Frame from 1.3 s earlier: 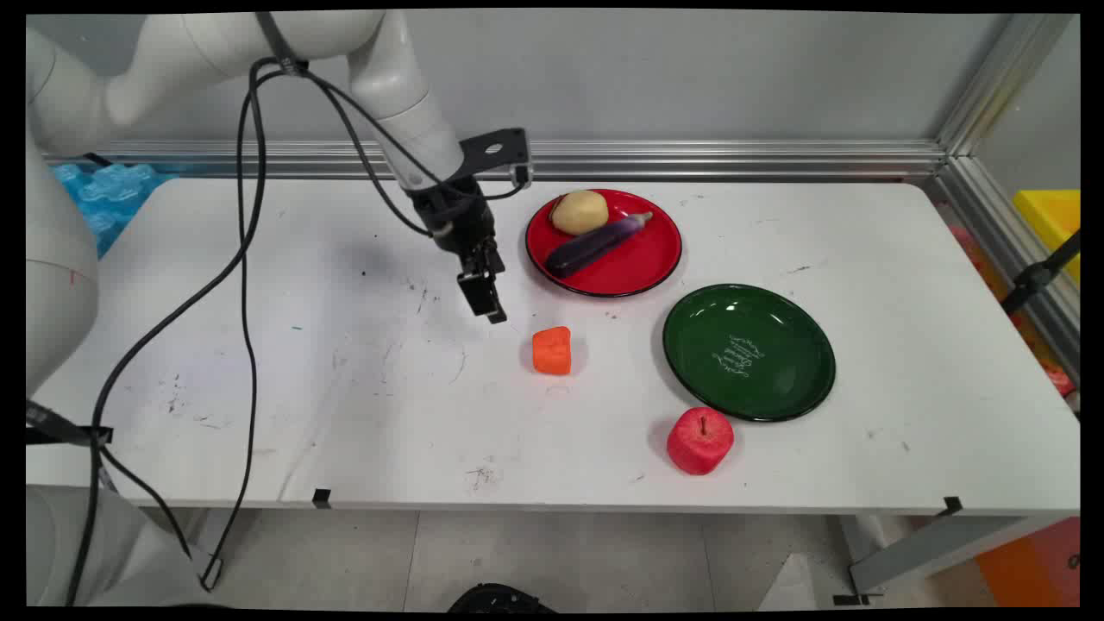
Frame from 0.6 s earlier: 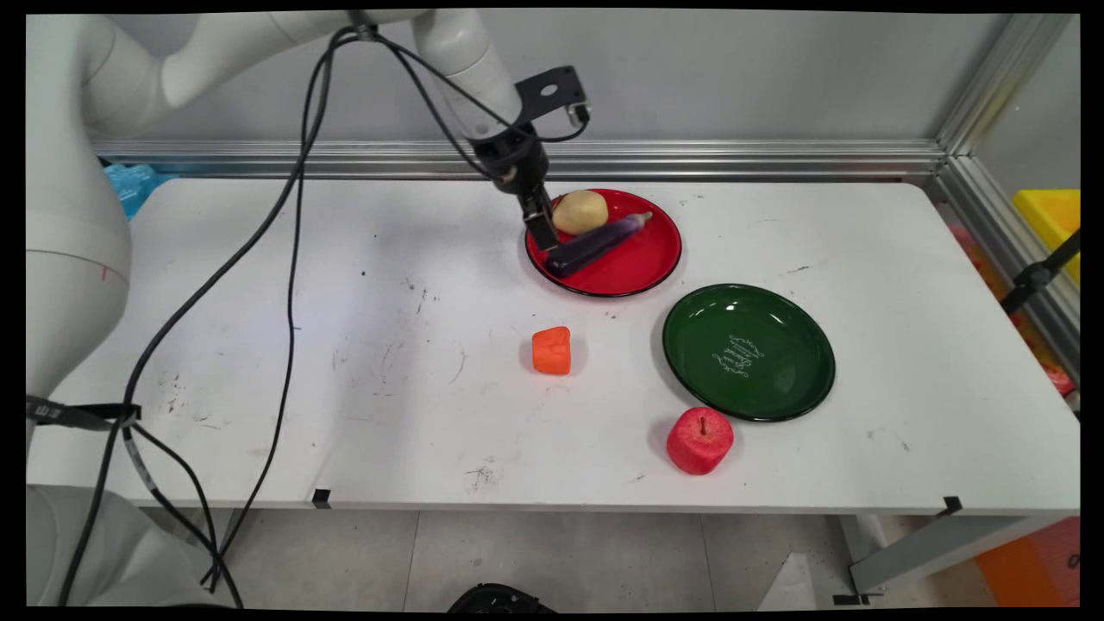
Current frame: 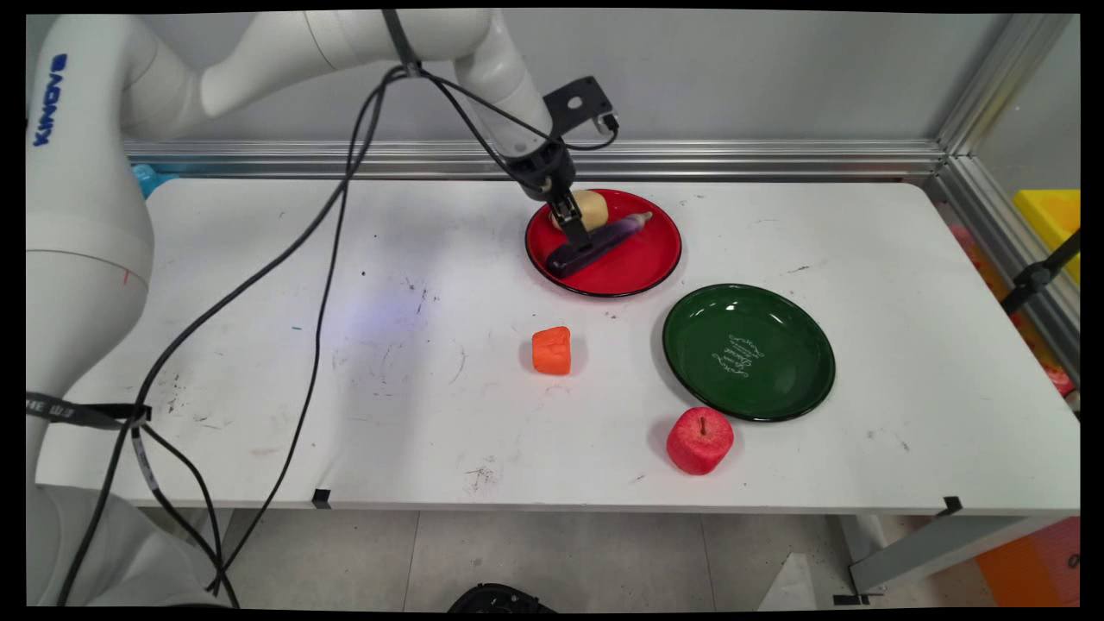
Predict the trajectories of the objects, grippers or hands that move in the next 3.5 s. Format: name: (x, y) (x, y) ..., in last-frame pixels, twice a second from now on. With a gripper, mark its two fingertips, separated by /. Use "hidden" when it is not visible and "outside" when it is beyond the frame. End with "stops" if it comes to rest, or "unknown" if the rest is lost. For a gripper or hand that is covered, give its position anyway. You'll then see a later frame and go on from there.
purple eggplant: (595, 243) (595, 243) (599, 247) (608, 246) (626, 238) (609, 262) (588, 286) (552, 304)
robot gripper: (583, 248)/(568, 233) (593, 260)/(575, 240) (595, 266)/(585, 252) (603, 260)/(593, 246) (619, 252)/(611, 240) (596, 275)/(588, 262) (570, 298)/(563, 284) (526, 317)/(523, 302)

